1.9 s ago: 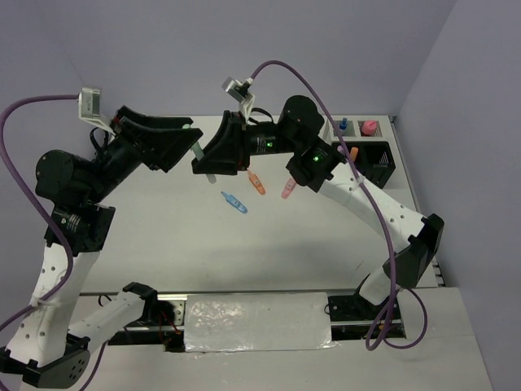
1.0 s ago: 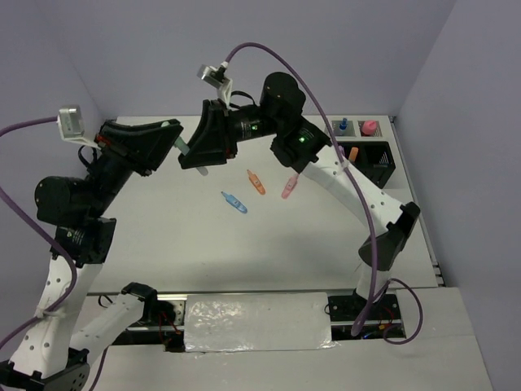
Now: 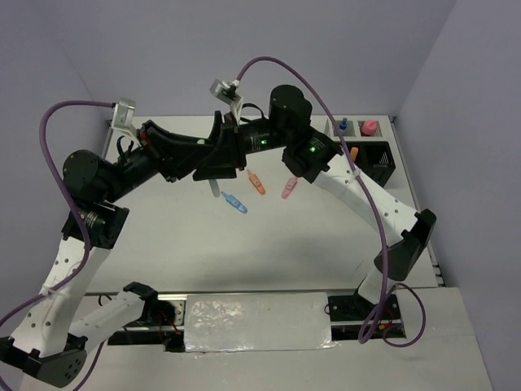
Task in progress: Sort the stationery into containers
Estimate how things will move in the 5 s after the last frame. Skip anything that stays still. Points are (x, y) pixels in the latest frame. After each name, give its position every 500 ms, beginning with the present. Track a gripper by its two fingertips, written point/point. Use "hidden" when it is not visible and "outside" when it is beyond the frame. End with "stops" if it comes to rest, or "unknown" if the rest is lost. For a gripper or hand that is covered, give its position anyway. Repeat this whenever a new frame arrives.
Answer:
pale green highlighter: (208, 169) (219, 198) (237, 264) (238, 266) hidden hidden hidden (305, 165) (337, 143) (348, 148) (352, 158)
robot's left gripper: (215, 144)/(217, 148) (207, 129)/(221, 140) (167, 144)/(191, 134) (134, 202)/(162, 185) (135, 204)/(162, 187) (139, 205)/(166, 190) (142, 202)/(170, 189) (158, 195)/(185, 186) (182, 197)/(206, 193) (188, 198)/(211, 195) (191, 197)/(213, 195)
robot's right gripper: (191, 176)/(189, 166) (209, 176)/(210, 166) (265, 154)/(268, 153) (232, 253)/(242, 237) (232, 271)/(240, 253) (224, 270)/(230, 257) (231, 256)/(234, 251) (305, 139)/(311, 138) (340, 118)/(346, 117) (347, 124)/(353, 124) (339, 139)/(363, 139)

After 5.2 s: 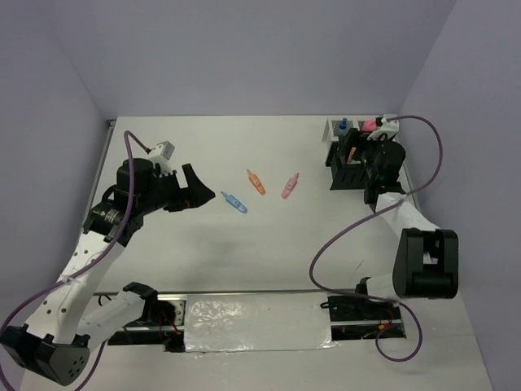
blue correction tape pen: (234, 203) (234, 203) (234, 203) (234, 203) (240, 197) (247, 189) hidden hidden (254, 185) stops
robot's left gripper: (191, 197)/(213, 193) (185, 209)/(210, 196) (217, 204)/(238, 190) (224, 208)/(241, 196) (230, 208)/(235, 204) (244, 191)/(251, 186) (246, 190)/(253, 185) (248, 190)/(254, 185) (239, 174)/(262, 160) (242, 159)/(253, 163) (249, 157)/(252, 160)
robot's right gripper: (341, 135)/(367, 136) (290, 154)/(317, 152) (294, 201)/(319, 196) (296, 216)/(320, 209) (293, 216)/(317, 208) (268, 216)/(285, 208) (249, 200)/(264, 196) (248, 192)/(252, 191) (250, 191)/(252, 190) (259, 193)/(260, 192) (260, 193)/(260, 192)

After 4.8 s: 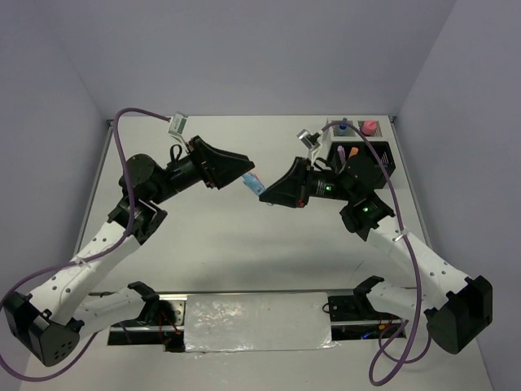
blue correction tape pen: (256, 187) (256, 180) (256, 173) (244, 158) (241, 153) (250, 161) (252, 162) (253, 163) (254, 163) (252, 161) (257, 155)
robot's left gripper: (248, 157)/(253, 162) (250, 159)/(253, 163) (253, 158)/(254, 159) (241, 149)/(242, 149) (234, 142)/(235, 142) (248, 149)/(249, 149) (246, 148)/(247, 148) (245, 151)/(247, 150) (250, 152)/(250, 151) (252, 152)/(253, 152) (240, 170)/(249, 151)
robot's right gripper: (260, 195)/(260, 194) (260, 188)/(260, 186) (259, 183)/(259, 182) (267, 204)/(269, 193) (267, 176)/(271, 172) (256, 167)/(258, 168) (267, 166)/(271, 164) (267, 169)/(269, 166) (258, 169)/(260, 168) (253, 164)/(253, 164) (257, 158)/(259, 158)

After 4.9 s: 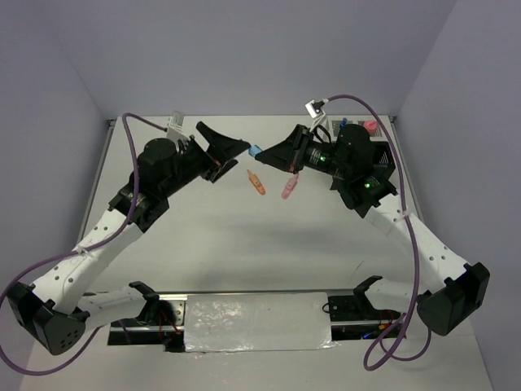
blue correction tape pen: (257, 154) (258, 159) (253, 160) (248, 161) (243, 157) (242, 152) (230, 145) (227, 147) (234, 154) (238, 154) (248, 156)
robot's left gripper: (237, 161)/(249, 144) (256, 177)/(259, 152) (255, 162)/(253, 136) (244, 150)/(244, 141) (242, 147)/(243, 142) (244, 142)/(244, 137) (233, 127)/(232, 123) (234, 139)/(247, 128) (229, 133)/(233, 131) (236, 131)/(237, 130) (233, 130)/(237, 129)
robot's right gripper: (256, 155)/(258, 155) (258, 161)/(260, 161) (250, 168)/(252, 168) (252, 167)/(254, 168) (252, 168)/(254, 168) (249, 161)/(251, 162) (228, 138)/(230, 139) (231, 153)/(232, 152) (239, 164)/(240, 162) (238, 160)/(239, 159) (237, 156)/(238, 155)

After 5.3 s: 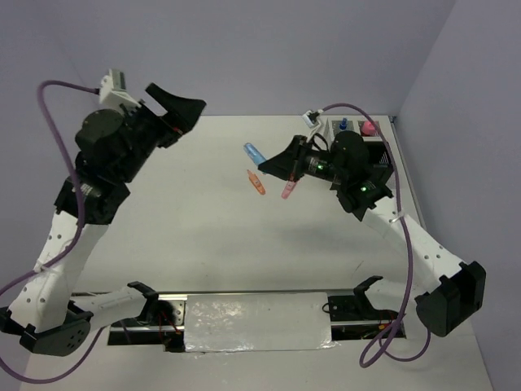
blue correction tape pen: (256, 157) (335, 152) (377, 156) (380, 160) (380, 160) hidden hidden hidden hidden hidden hidden
robot's left gripper: (183, 116)/(204, 102) (182, 161)/(206, 150) (191, 167)/(215, 159) (199, 173)/(222, 166) (198, 176)/(222, 169) (221, 188)/(245, 176) (246, 189)/(267, 177) (246, 189)/(262, 180) (250, 188)/(254, 186) (253, 181)/(258, 178) (259, 182)/(264, 179)
robot's right gripper: (260, 164)/(262, 164) (349, 153)/(353, 154) (382, 165)/(385, 167) (377, 161)/(380, 163) (370, 150)/(387, 166) (328, 162)/(352, 172) (318, 211)/(340, 219) (306, 220)/(327, 224) (303, 216)/(325, 219) (281, 219)/(297, 217) (260, 191)/(270, 191)

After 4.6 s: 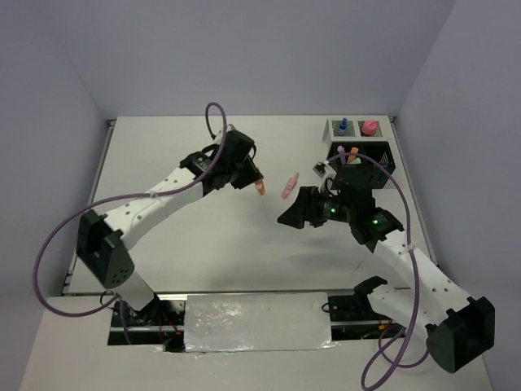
orange correction tape pen: (257, 179) (257, 177) (257, 179) (258, 176) (259, 175) (261, 178) (261, 178) (253, 168) (249, 163) (251, 164) (255, 169)
robot's left gripper: (255, 179)/(260, 177) (258, 182)/(264, 179) (249, 182)/(262, 174) (243, 163)/(259, 164) (250, 158)/(257, 164) (254, 159)/(255, 160) (254, 159)/(255, 159) (249, 164)/(250, 164) (230, 139)/(231, 139) (237, 147)/(237, 147) (246, 155)/(247, 155)
robot's right gripper: (279, 218)/(294, 215) (258, 190)/(268, 190) (252, 188)/(254, 188) (257, 183)/(258, 183) (259, 188)/(258, 188) (260, 192)/(260, 192) (262, 195)/(262, 195) (263, 197)/(263, 196) (266, 208)/(266, 200) (261, 177)/(262, 176) (255, 165)/(256, 165)

